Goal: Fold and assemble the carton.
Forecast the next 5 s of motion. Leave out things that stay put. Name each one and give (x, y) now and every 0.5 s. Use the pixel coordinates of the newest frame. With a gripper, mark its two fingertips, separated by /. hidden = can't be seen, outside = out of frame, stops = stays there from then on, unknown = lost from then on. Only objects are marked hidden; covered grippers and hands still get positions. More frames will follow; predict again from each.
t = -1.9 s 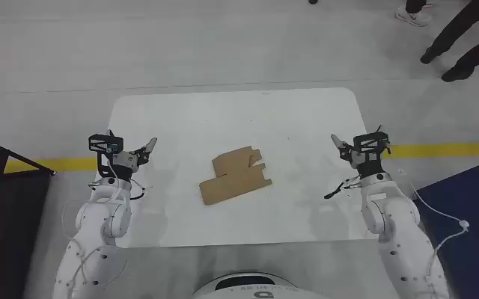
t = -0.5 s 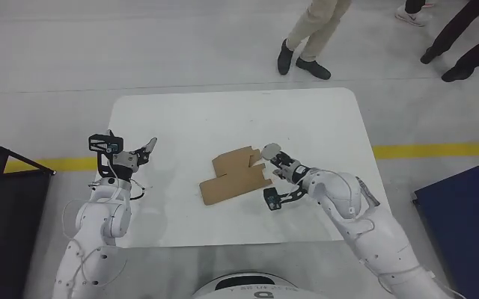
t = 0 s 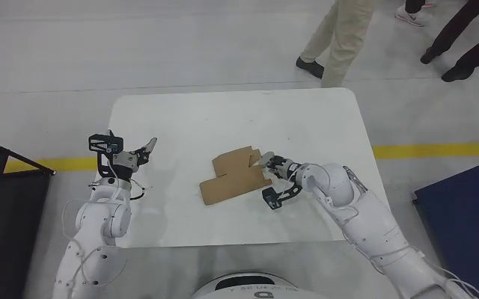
brown cardboard carton: (236, 176) (236, 176) (229, 177) (228, 177) (225, 171) (223, 157) (220, 142) (219, 132) (221, 122) (211, 126) (200, 122)
left gripper: (156, 138)/(110, 131) (156, 138)/(110, 131) (156, 138)/(110, 131) (156, 138)/(110, 131) (156, 138)/(110, 131) (166, 141)/(124, 130) (180, 144)/(140, 130) (198, 155)/(166, 141) (192, 138)/(202, 158) (213, 129)/(211, 134) (202, 126)/(200, 130)
right gripper: (262, 169)/(260, 158) (257, 169)/(254, 162) (250, 181)/(247, 177) (247, 183)/(243, 178) (243, 176)/(240, 173) (240, 165)/(238, 162) (238, 153)/(237, 150) (237, 146)/(237, 143) (236, 137)/(234, 134) (228, 141)/(227, 138) (236, 146)/(236, 134)

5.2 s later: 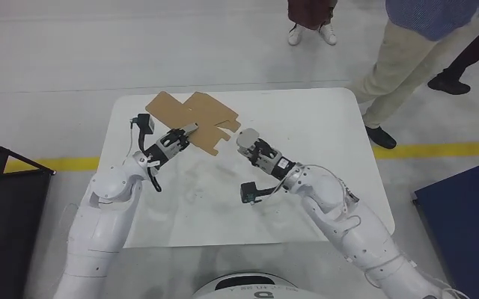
brown cardboard carton: (195, 120) (199, 122) (204, 118) (204, 118) (210, 103) (208, 114) (214, 134) (197, 130) (186, 124) (188, 123) (197, 146)
left gripper: (198, 125)/(196, 128) (201, 126)/(198, 128) (195, 125)/(193, 121) (199, 130)/(202, 129) (199, 117)/(201, 114) (197, 124)/(199, 121) (204, 138)/(204, 135) (194, 133)/(192, 134) (190, 133)/(189, 135) (192, 135)/(190, 136) (197, 159)/(195, 158)
right gripper: (239, 148)/(240, 132) (245, 156)/(257, 128) (251, 155)/(281, 122) (251, 155)/(281, 122) (251, 155)/(281, 122) (251, 155)/(281, 122) (251, 155)/(281, 122) (254, 158)/(287, 121) (261, 157)/(297, 120) (274, 155)/(311, 120) (270, 161)/(289, 127)

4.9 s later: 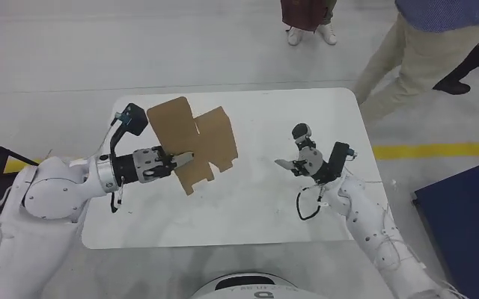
brown cardboard carton: (193, 142) (206, 154) (208, 154) (214, 155) (216, 155) (221, 146) (230, 134) (231, 135) (245, 127) (262, 115) (268, 108)
left gripper: (194, 155)/(192, 155) (204, 166)/(202, 165) (206, 164)/(204, 164) (209, 164)/(207, 164) (210, 164)/(208, 163) (191, 155)/(171, 130) stops
right gripper: (275, 161)/(298, 125) (260, 160)/(266, 132) (254, 152)/(257, 134) (239, 163)/(239, 147) (238, 163)/(239, 160) (241, 159)/(242, 157) (248, 152)/(250, 151) (250, 154)/(251, 152) (263, 145)/(263, 144) (280, 132)/(278, 133) (281, 129)/(279, 128)

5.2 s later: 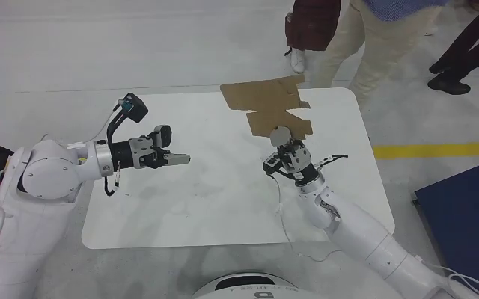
brown cardboard carton: (269, 105) (270, 105) (249, 107) (249, 105) (231, 110) (229, 112) (231, 113) (236, 114) (237, 116) (230, 120) (227, 121)
left gripper: (190, 158)/(168, 129) (190, 158)/(168, 129) (154, 138)/(192, 140) (177, 136)/(197, 137) (212, 142)/(216, 137) (219, 136)/(217, 136) (209, 131)/(210, 130) (192, 122)/(196, 120) (185, 117)/(190, 117) (192, 117)/(193, 118) (196, 118)/(196, 119)
right gripper: (279, 129)/(278, 127) (279, 129)/(278, 127) (259, 132)/(257, 130) (258, 131)/(257, 129) (243, 135)/(241, 133) (241, 137)/(239, 135) (243, 138)/(242, 136) (248, 138)/(247, 136) (248, 140)/(247, 138) (242, 143)/(241, 140) (240, 141)/(239, 139)

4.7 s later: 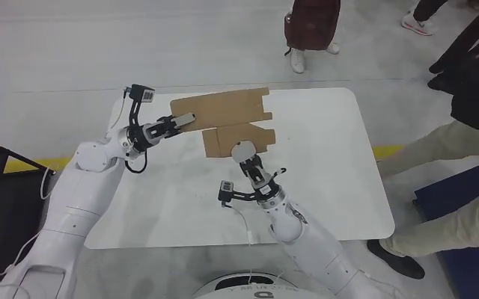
brown cardboard carton: (227, 121) (228, 121) (235, 129) (228, 123) (213, 113) (221, 118) stops
left gripper: (195, 117)/(194, 118) (198, 119)/(197, 120) (204, 131)/(203, 132) (201, 126)/(200, 127) (196, 114)/(195, 115) (203, 118)/(202, 119) stops
right gripper: (239, 144)/(239, 141) (241, 140)/(239, 138) (253, 141)/(252, 139) (255, 135)/(255, 135) (265, 132)/(262, 142) (263, 130)/(241, 139) (278, 118)/(246, 130) (293, 106)/(251, 122) (258, 102)/(235, 139) (246, 103)/(233, 144) (243, 110)/(233, 141)

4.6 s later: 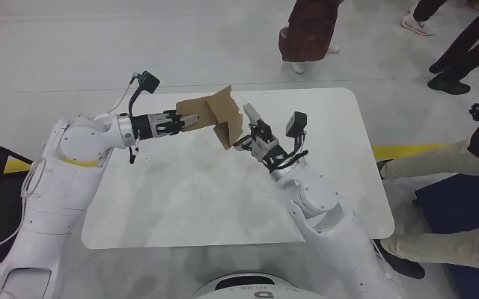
brown cardboard carton: (217, 116) (218, 118) (219, 120) (220, 122) (224, 124) (226, 126) (232, 124) (240, 122) (249, 120) (247, 112) (241, 115)
left gripper: (198, 118)/(197, 120) (201, 119)/(199, 121) (203, 120)/(201, 122) (205, 121)/(204, 123) (207, 126)/(205, 127) (207, 128)/(206, 129) (192, 121)/(192, 121) (173, 114)/(175, 112) (155, 107)/(159, 103) (157, 108)/(158, 103) (168, 110)/(172, 110)
right gripper: (245, 104)/(234, 144) (242, 112)/(233, 140) (239, 119)/(233, 136) (236, 127)/(233, 132) (244, 125)/(240, 131) (249, 124)/(245, 131) (246, 128)/(243, 134) (245, 133)/(243, 137) (243, 138)/(242, 141) (244, 133)/(242, 136) (238, 136)/(237, 139)

